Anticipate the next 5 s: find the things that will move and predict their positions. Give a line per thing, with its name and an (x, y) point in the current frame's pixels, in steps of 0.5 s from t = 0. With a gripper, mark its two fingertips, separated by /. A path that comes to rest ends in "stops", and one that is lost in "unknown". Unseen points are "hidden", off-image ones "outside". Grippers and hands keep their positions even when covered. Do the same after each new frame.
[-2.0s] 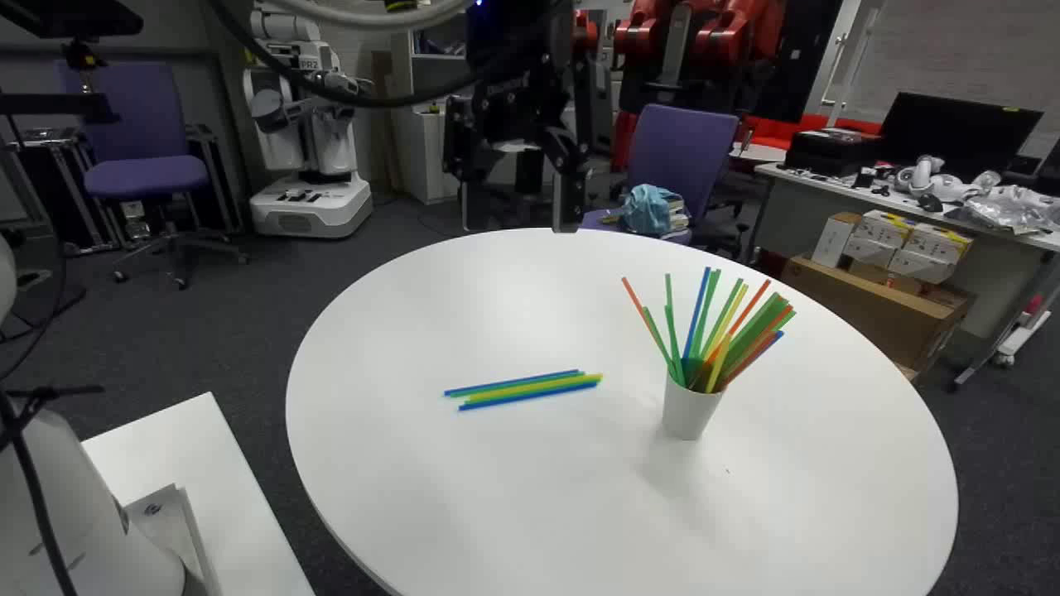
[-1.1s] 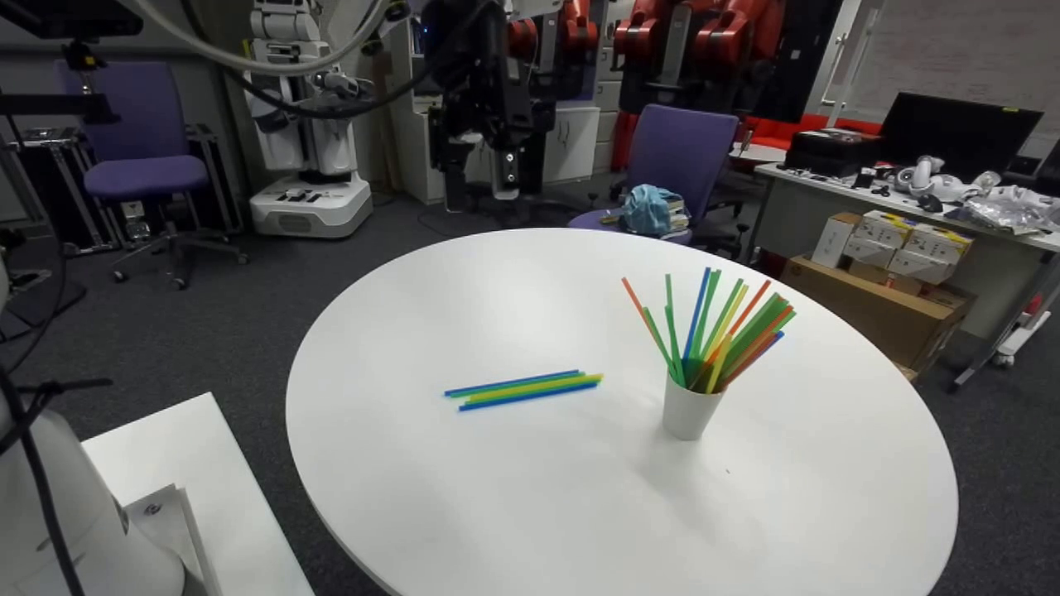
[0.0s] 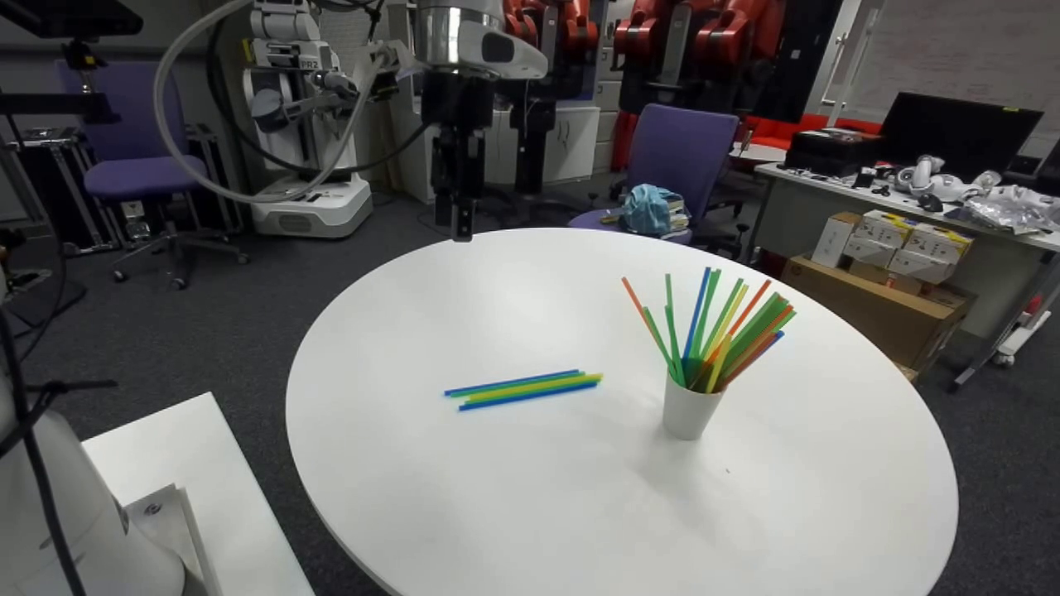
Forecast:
gripper: (465, 243)/(447, 229) (465, 247)/(447, 232) (463, 310)/(443, 290) (475, 319)/(460, 297) (474, 321)/(459, 298) (484, 314)/(475, 290) (502, 337)/(502, 310) (514, 353)/(511, 323) (516, 367)/(513, 336) (518, 374)/(517, 343) (516, 377)/(515, 346)

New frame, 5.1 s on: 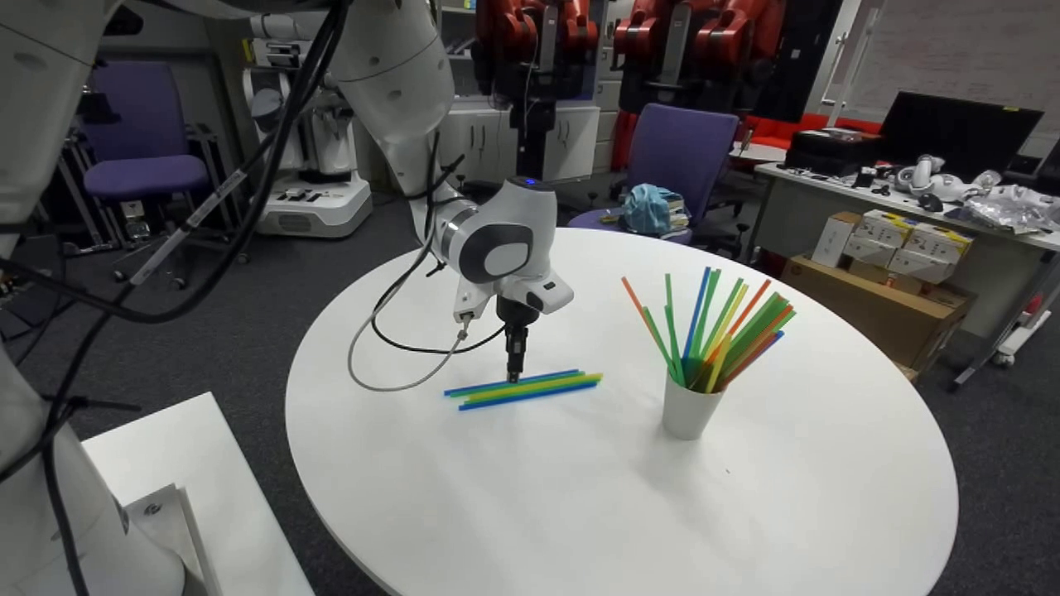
blue straw: (528, 396) (528, 396) (528, 396) (529, 397) (533, 405) (543, 427) (551, 441) stops
gripper: (514, 381)/(513, 349) (513, 388)/(512, 356) (520, 387)/(520, 363) (520, 389)/(519, 360) (522, 391)/(521, 359) (531, 397)/(531, 370) (532, 398)/(532, 369) (540, 401)/(540, 368) (558, 409)/(573, 378) (537, 410)/(558, 383) (530, 412)/(543, 396)

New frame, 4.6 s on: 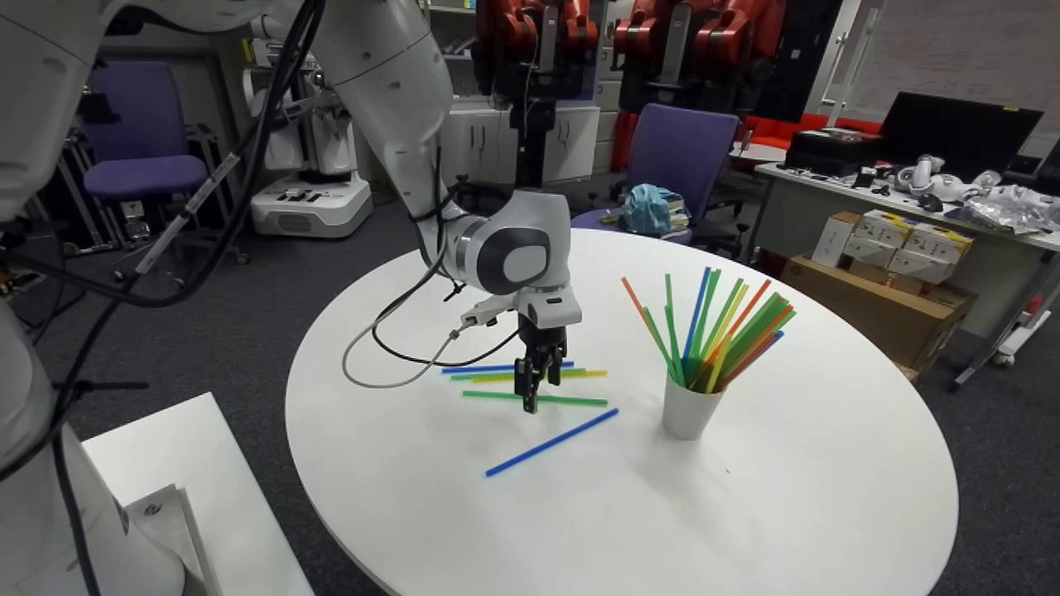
green straw: (535, 397) (534, 402) (536, 405) (546, 393) (570, 355) (605, 304) (651, 254) (712, 206) (747, 186) (743, 207) (738, 228)
blue straw: (552, 442) (552, 442) (558, 453) (559, 471) (556, 480) stops
blue straw: (508, 368) (508, 368) (512, 355) (517, 338) (518, 330) stops
green straw: (517, 374) (517, 374) (520, 365) (524, 352) (525, 346) stops
gripper: (533, 411)/(554, 384) (532, 410)/(542, 398) (537, 406)/(538, 404) (544, 397)/(544, 397) (568, 369)/(568, 369) (616, 312)/(616, 312) (634, 261)/(634, 261) (705, 218)/(705, 218) (753, 187)/(753, 187) (741, 216)/(741, 215) (741, 229)/(741, 228)

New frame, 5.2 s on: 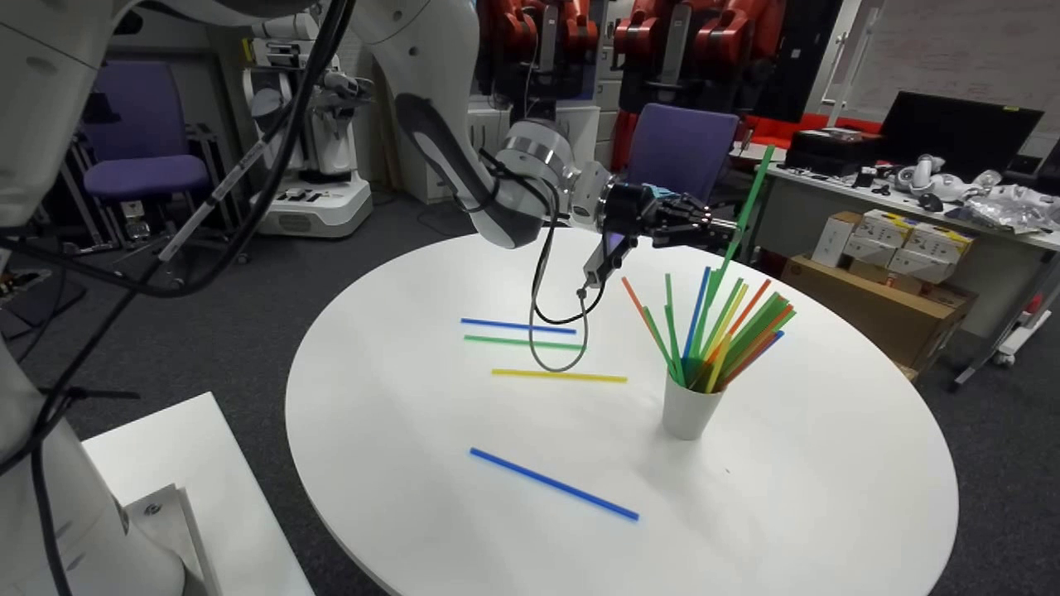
green straw: (737, 233) (735, 244) (734, 253) (699, 302) (662, 316) (607, 354) (580, 373) (557, 400) (527, 427) (512, 442) (512, 442)
gripper: (739, 234)/(739, 234) (737, 245)/(737, 245) (735, 255)/(735, 255) (729, 260)/(736, 250) (705, 265)/(713, 247) (701, 241)/(701, 225) (661, 248)/(657, 232) (579, 274)/(582, 260) (519, 290)/(533, 283) (495, 337)/(513, 332) (489, 385)/(515, 373)

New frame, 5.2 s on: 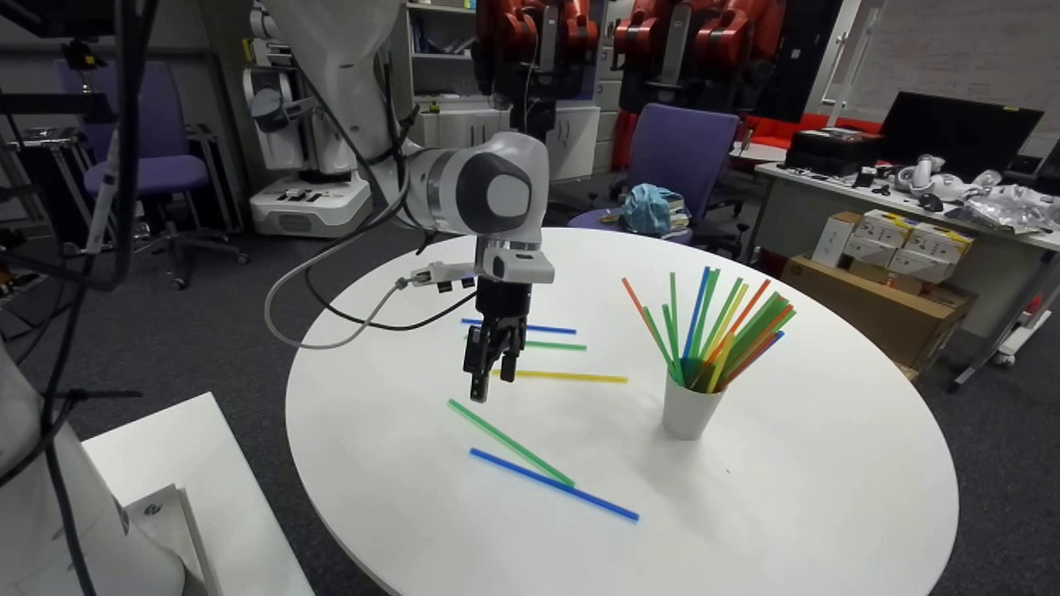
gripper: (482, 400)/(508, 381) (477, 405)/(504, 384) (470, 411)/(497, 387) (444, 430)/(479, 401) (445, 439)/(484, 408) (460, 446)/(478, 432) (463, 447)/(477, 436) (445, 452)/(481, 424) (439, 447)/(478, 416) (448, 444)/(484, 415) (472, 439)/(492, 422)

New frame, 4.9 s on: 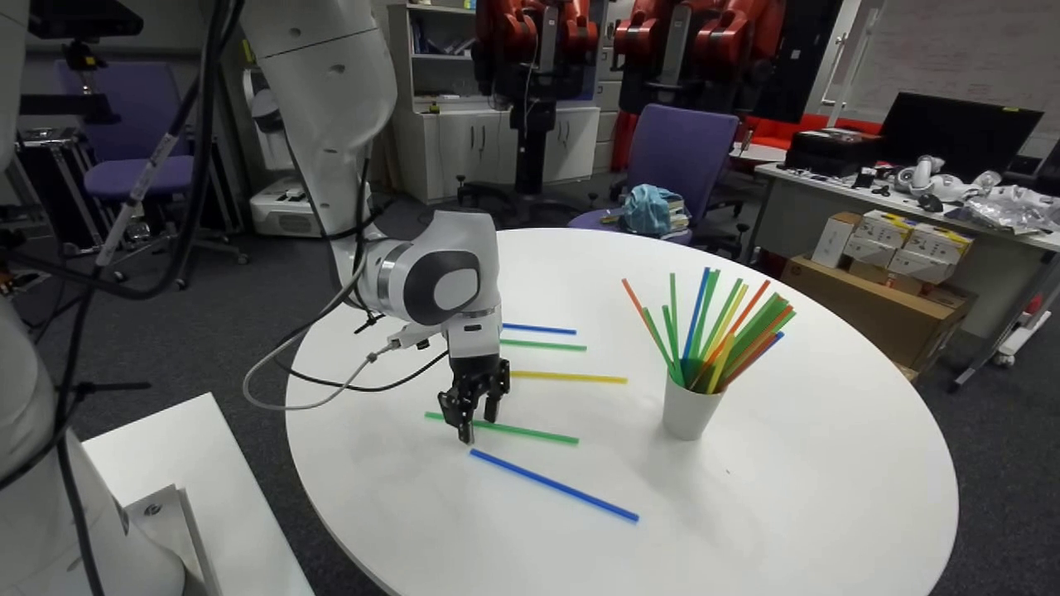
green straw: (502, 429) (547, 406) (592, 384) (676, 302) (726, 246) (748, 206) (730, 185) (720, 230) (723, 230) (720, 248) (715, 273)
blue straw: (553, 483) (540, 510) (527, 536) (512, 556) (503, 570) (495, 579) stops
gripper: (469, 440)/(491, 421) (493, 426)/(496, 424) (564, 385)/(564, 384) (647, 305)/(647, 305) (696, 271)/(697, 271) (733, 236)/(733, 236) (732, 201)/(733, 200) (710, 273)/(710, 273) (718, 255)/(718, 255) (716, 269)/(716, 269) (712, 294)/(712, 293)

